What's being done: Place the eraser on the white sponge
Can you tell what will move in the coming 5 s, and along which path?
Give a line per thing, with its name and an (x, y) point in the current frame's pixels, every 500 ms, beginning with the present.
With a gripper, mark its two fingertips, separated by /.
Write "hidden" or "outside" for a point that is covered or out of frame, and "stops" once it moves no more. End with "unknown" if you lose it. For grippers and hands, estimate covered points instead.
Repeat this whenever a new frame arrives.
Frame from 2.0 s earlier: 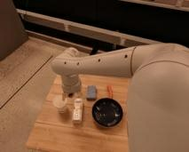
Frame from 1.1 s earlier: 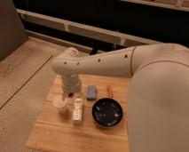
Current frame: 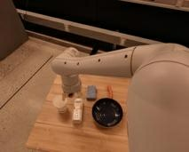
black eraser: (72, 89) (72, 89) (72, 89) (72, 89) (72, 89) (72, 89) (72, 89) (72, 89) (74, 88) (76, 86) (80, 86)
robot's right gripper: (66, 100)/(84, 98) (65, 95)/(83, 92) (70, 83)/(88, 84) (76, 78)/(91, 80) (70, 82)/(85, 82) (67, 87)/(81, 85) (65, 88)/(79, 87) (67, 91)/(78, 90) (74, 90)/(75, 90) (75, 83)/(76, 83) (77, 78)/(78, 78)

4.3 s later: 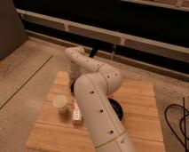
black eraser: (75, 86) (79, 86) (82, 86) (86, 86) (87, 87) (89, 87) (90, 87) (90, 88) (90, 90) stops
robot's right gripper: (75, 86)/(76, 86) (76, 78)/(77, 77) (80, 84)/(82, 84) (89, 89)/(91, 89) (95, 88)/(96, 88) (91, 90)/(92, 90) (91, 91)/(92, 92) (90, 93)/(91, 93) (91, 93)/(92, 93) (86, 93)/(97, 94) (83, 92)/(99, 94)

